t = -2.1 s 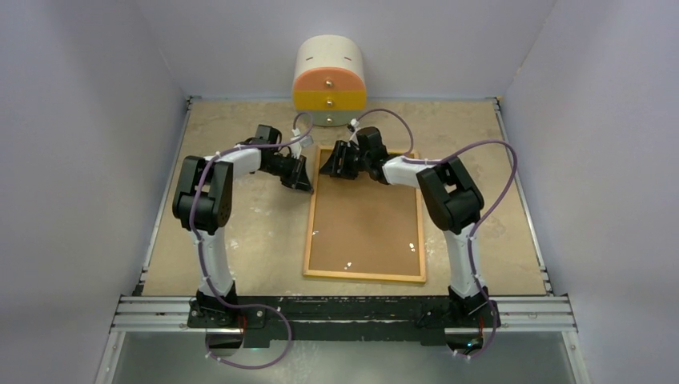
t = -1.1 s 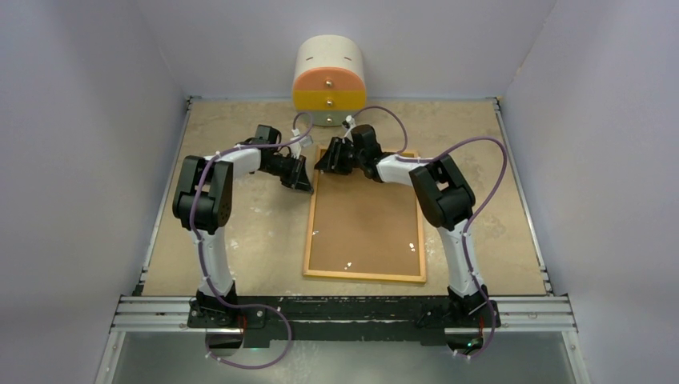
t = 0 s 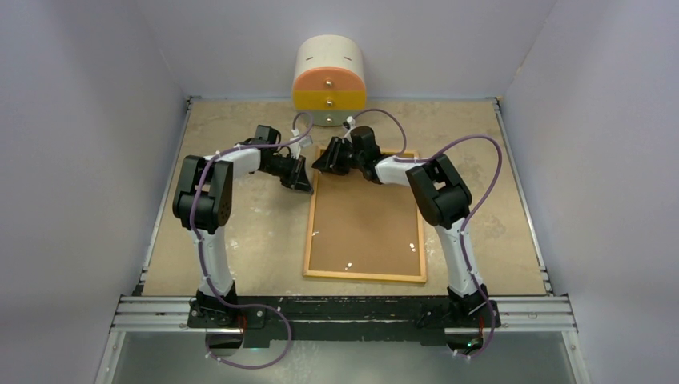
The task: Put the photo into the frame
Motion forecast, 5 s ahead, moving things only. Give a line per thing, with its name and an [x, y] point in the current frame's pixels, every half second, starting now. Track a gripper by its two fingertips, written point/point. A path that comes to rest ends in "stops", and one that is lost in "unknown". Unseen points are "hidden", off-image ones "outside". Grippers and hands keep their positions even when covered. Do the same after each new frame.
wooden picture frame: [366, 212] [364, 209] [364, 209] [365, 209] [358, 210] [343, 223] [337, 229] [337, 227] [337, 222] [355, 223] [355, 223]
robot's left gripper: [313, 190]/[314, 191] [306, 192]/[307, 192] [300, 205]/[301, 206] [303, 222]/[303, 224] [313, 241]/[314, 243] [313, 219]/[316, 236] [252, 168]/[264, 180] [252, 188]/[263, 199] [259, 194]/[268, 204] [275, 210]/[281, 219] [282, 209]/[287, 213]
robot's right gripper: [312, 168]/[319, 170] [304, 170]/[312, 173] [366, 130]/[385, 142] [401, 153]/[419, 170] [358, 144]/[379, 155] [326, 162]/[349, 167] [387, 185]/[412, 196] [397, 232]/[422, 245] [393, 200]/[415, 216] [409, 178]/[430, 194] [353, 173]/[372, 180]

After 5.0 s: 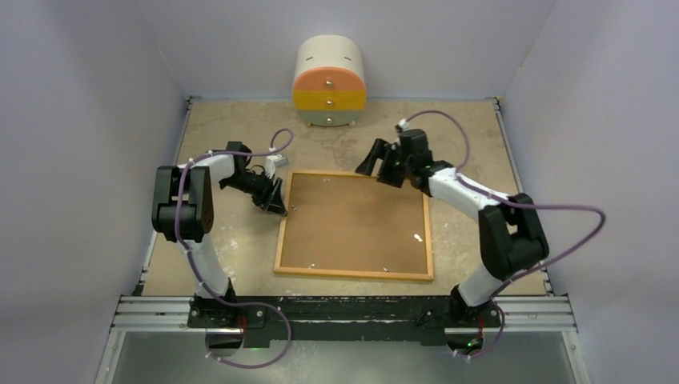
robot's right gripper: [358, 170]/[377, 179] [305, 196]/[318, 199] [291, 203]/[303, 205] [285, 207]/[296, 209] [283, 208]/[294, 210] [281, 206]/[291, 209] [284, 207]/[295, 210] [319, 180]/[332, 185] [318, 178]/[328, 181] [319, 176]/[327, 179] [319, 173]/[325, 175]

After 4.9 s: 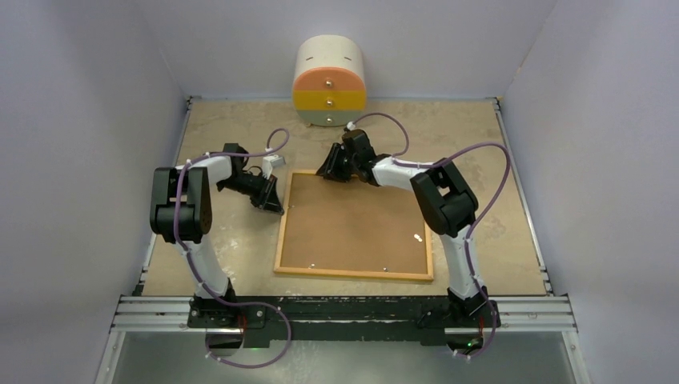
wooden picture frame: [355, 223] [355, 223] [356, 223] [358, 215] [358, 211] [357, 214] [357, 216] [357, 212] [362, 211] stops
robot's left gripper: [283, 211]/[284, 212] [277, 213]/[278, 213] [279, 229]/[279, 230] [284, 233]/[284, 234] [288, 233]/[290, 245] [274, 173]/[281, 182] [277, 173]/[284, 181] [279, 185]/[285, 192] [286, 213]/[289, 221] [288, 215]/[291, 224] [297, 219]/[298, 222]
robot's right gripper: [319, 173]/[325, 175] [330, 156]/[346, 164] [425, 186]/[443, 206] [396, 158]/[414, 173] [388, 145]/[408, 161] [417, 183]/[439, 201] [413, 231]/[435, 249] [403, 219]/[422, 239] [401, 200]/[420, 218] [405, 183]/[427, 198] [338, 203]/[354, 211]

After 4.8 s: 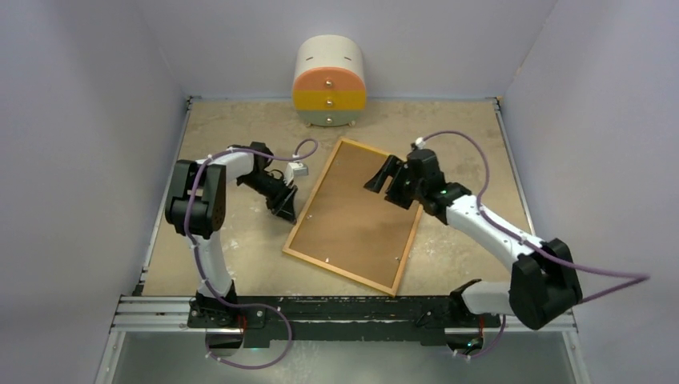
robot's left gripper: [294, 216]/[297, 221] [297, 220]/[298, 222] [297, 221]/[298, 222] [297, 221]/[298, 222] [297, 221]/[298, 222] [297, 221]/[298, 222] [297, 221]/[297, 223] [296, 222]/[296, 223] [296, 211]/[298, 215] [306, 189]/[309, 192] [310, 192]/[311, 193]
robot's right gripper: [366, 186]/[384, 197] [303, 217]/[319, 224] [296, 216]/[309, 222] [296, 217]/[308, 222] [300, 215]/[309, 219] [301, 212]/[310, 216] [301, 211]/[309, 215] [301, 209]/[310, 213] [322, 179]/[333, 186] [341, 166]/[351, 172] [334, 157]/[344, 163]

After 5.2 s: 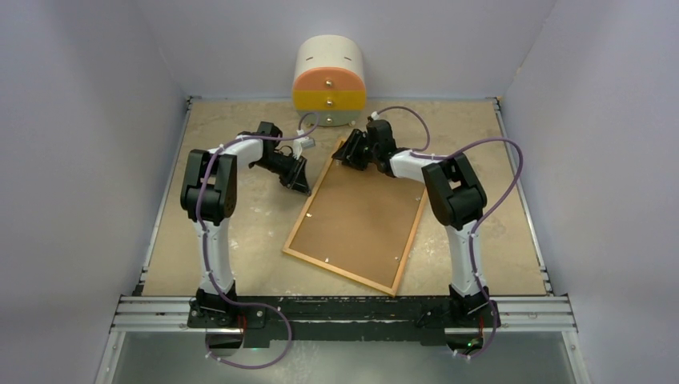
robot's left gripper: [310, 192]/[311, 193] [310, 192]/[311, 193] [310, 192]/[312, 194] [311, 193]/[312, 194] [310, 193]/[311, 194] [310, 193]/[311, 194] [310, 193]/[311, 194] [310, 193]/[311, 194] [311, 193]/[311, 194] [310, 194]/[311, 195] [273, 182]/[277, 186]
robot's right gripper: [333, 157]/[342, 162] [331, 158]/[339, 163] [327, 158]/[335, 163] [326, 157]/[333, 162] [336, 154]/[346, 162] [386, 159]/[395, 168] [390, 158]/[399, 166] [391, 156]/[399, 163] [390, 155]/[398, 162] [387, 153]/[396, 161] [315, 154]/[336, 159]

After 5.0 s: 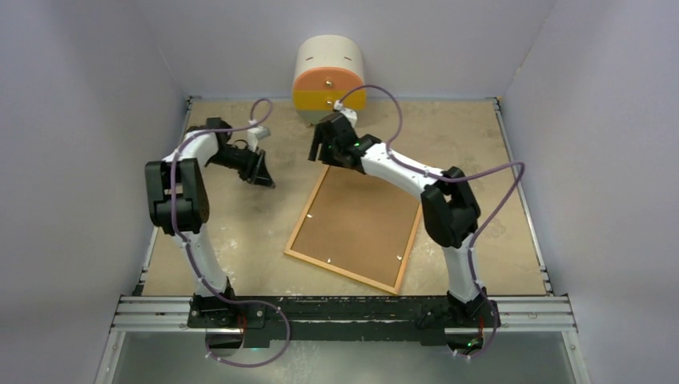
wooden picture frame: [364, 210] [364, 210] [364, 210] [359, 214] [355, 219] [354, 222] [349, 218] [321, 204] [302, 195] [290, 192] [313, 192]
robot's left gripper: [271, 182]/[276, 185] [244, 189]/[249, 192] [243, 191]/[247, 195] [240, 192]/[244, 196] [238, 193]/[243, 197] [238, 193]/[243, 197] [238, 193]/[243, 197] [237, 191]/[241, 195] [248, 159]/[253, 164] [256, 139]/[261, 144] [297, 143]/[301, 149]
robot's right gripper: [315, 155]/[335, 159] [314, 179]/[334, 179] [311, 185]/[324, 184] [308, 188]/[313, 187] [299, 213]/[303, 212] [299, 213]/[304, 211] [299, 214]/[300, 213] [268, 176]/[269, 176] [271, 153]/[272, 153] [265, 143]/[266, 143] [312, 131]/[321, 146]

